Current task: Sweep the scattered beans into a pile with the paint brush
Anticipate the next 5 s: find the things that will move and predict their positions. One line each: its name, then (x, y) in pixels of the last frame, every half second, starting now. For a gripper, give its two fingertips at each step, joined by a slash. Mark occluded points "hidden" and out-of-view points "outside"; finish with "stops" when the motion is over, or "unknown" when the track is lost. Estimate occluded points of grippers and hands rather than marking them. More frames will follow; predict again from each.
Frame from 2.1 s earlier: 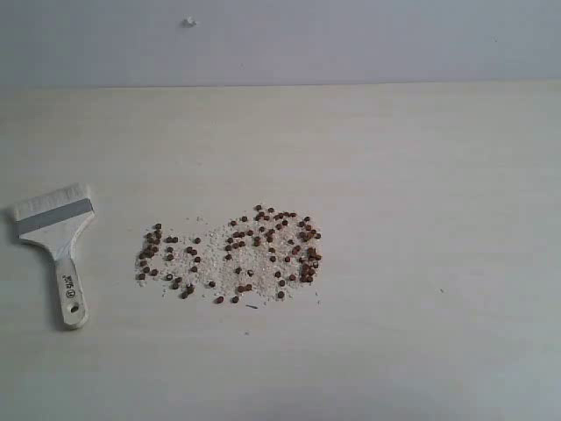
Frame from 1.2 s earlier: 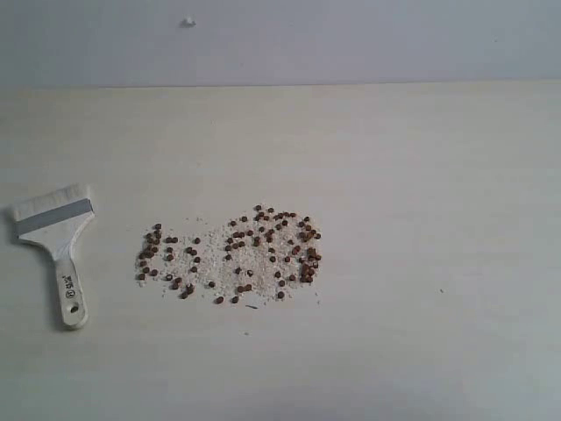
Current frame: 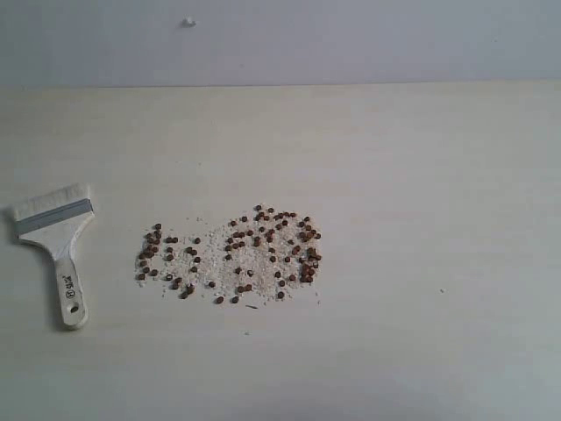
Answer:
white paint brush: (60, 244) (60, 244) (60, 244) (60, 244) (60, 244) (60, 244) (60, 244) (60, 244) (61, 243) (68, 236) (80, 216)
robot's left gripper: (37, 85)/(37, 85) (13, 181)/(17, 180) (73, 218)/(143, 205) (74, 259)/(142, 239) (90, 299)/(155, 283) (100, 295)/(163, 279) (94, 304)/(157, 288) (94, 297)/(155, 281) (94, 293)/(144, 282) (112, 272)/(141, 270) (129, 229)/(155, 231)

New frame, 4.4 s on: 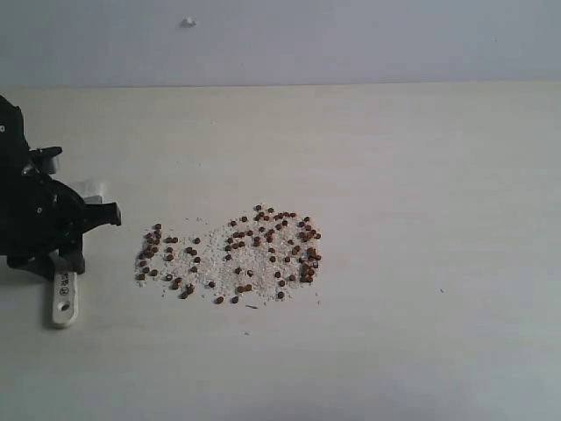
white paint brush: (66, 240) (78, 220) (90, 199) (91, 192) (93, 188) (97, 183) (108, 178) (119, 173) (136, 175) (146, 176) (147, 157)
robot's left gripper: (108, 281)/(137, 277) (128, 235)/(154, 237) (128, 217)/(154, 221) (127, 205)/(152, 211) (126, 201)/(151, 208) (136, 181)/(161, 187) (143, 173)/(167, 178) (154, 176)/(178, 181) (181, 182)/(203, 186) (188, 175)/(211, 178) (169, 126)/(228, 137)
robot's right gripper: outside outside outside outside outside (347, 95)/(347, 93) (155, 198)/(170, 149) (134, 199)/(153, 154) (137, 197)/(157, 154) (143, 186)/(150, 169) (145, 176)/(149, 167)

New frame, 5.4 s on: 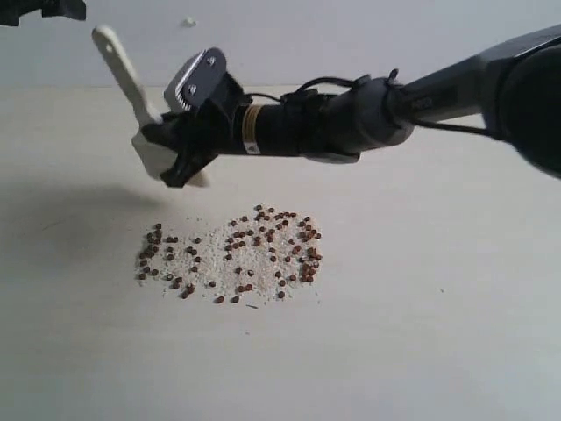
white paint brush: (151, 123) (225, 110) (224, 115) (222, 114) (220, 113) (217, 111) (219, 127) (224, 116) (224, 114) (265, 100) (297, 65)
robot's left gripper: (106, 6)/(169, 7) outside outside outside/(318, 5) outside outside (336, 34)/(339, 36) (336, 20)/(340, 23) (337, 21)/(340, 23) (312, 9)/(346, 41) (252, 3)/(252, 3)
robot's right gripper: (143, 131)/(149, 124) (211, 106)/(215, 105) (212, 111)/(215, 110) (209, 103)/(212, 104) (208, 105)/(211, 105) (206, 100)/(210, 98) (195, 62)/(201, 61) (195, 57)/(200, 55) (196, 62)/(199, 58) (215, 60)/(218, 57) (268, 11)/(273, 6)

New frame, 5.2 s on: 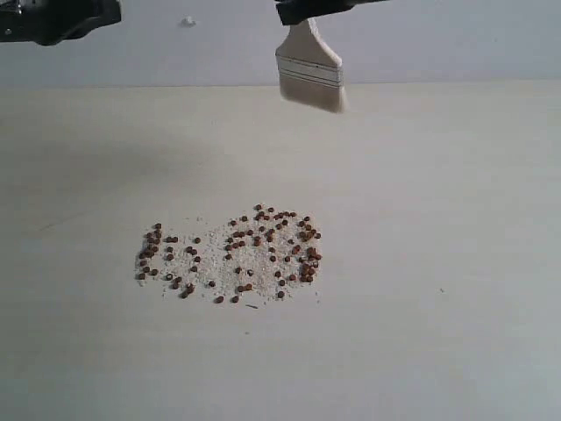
white paint brush: (305, 46) (269, 39) (271, 38) (273, 37) (316, 81) (397, 119) (397, 114) (474, 112) (559, 123) (528, 124) (496, 125)
robot's left gripper: (205, 1)/(205, 1) (25, 56)/(25, 56) outside outside outside stops
robot's right gripper: outside outside outside outside (284, 13)/(291, 11) (366, 68)/(374, 63) (358, 75)/(368, 66) (443, 65)/(455, 59) outside outside (474, 74)/(484, 67)

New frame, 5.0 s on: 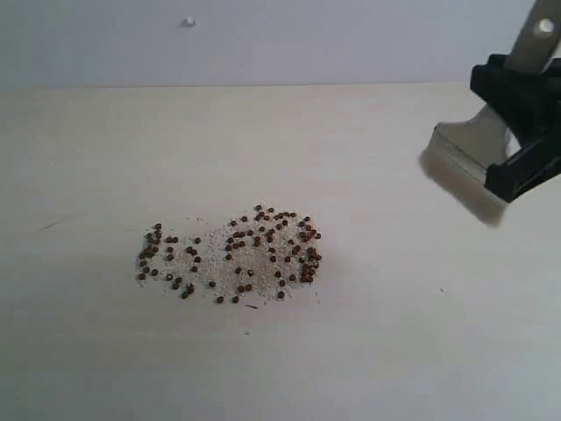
white paint brush: (496, 125) (386, 130) (276, 134) (166, 170) (131, 200) (161, 209) (158, 188) (156, 175) hidden hidden hidden
brown beans and white grains: (231, 254) (231, 254) (231, 254) (231, 254) (231, 254) hidden hidden (245, 254) hidden hidden hidden
robot's right gripper: (474, 74)/(484, 67) (391, 104)/(400, 98) (289, 83)/(300, 81) (154, 121)/(163, 124) (118, 152)/(126, 155) (167, 154)/(176, 156) (203, 93)/(213, 93) (114, 158)/(125, 158) (164, 178)/(173, 176) (204, 158)/(213, 156) (147, 136)/(158, 132)

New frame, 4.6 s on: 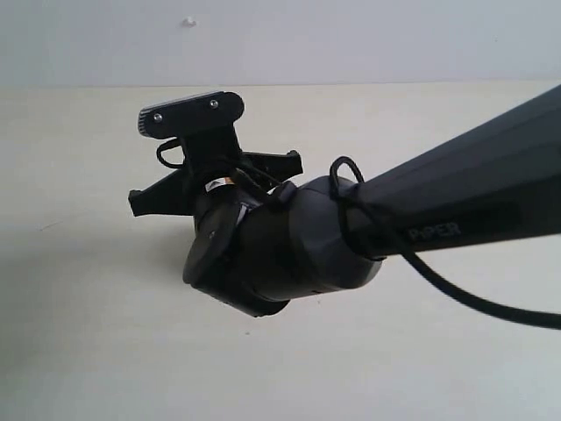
white paint brush: hidden hidden (234, 218) (299, 243) (343, 234) (374, 198) (405, 163) (339, 157) (282, 154) (278, 170) (237, 232)
robot's right gripper: (203, 155)/(212, 153) (141, 137)/(152, 132) (185, 201)/(194, 191) (241, 208)/(249, 197) (307, 177)/(315, 168) (457, 60)/(466, 56) (371, 121)/(378, 114) (276, 116)/(283, 108) (231, 102)/(240, 95) (230, 116)/(240, 109) (227, 215)/(236, 205)

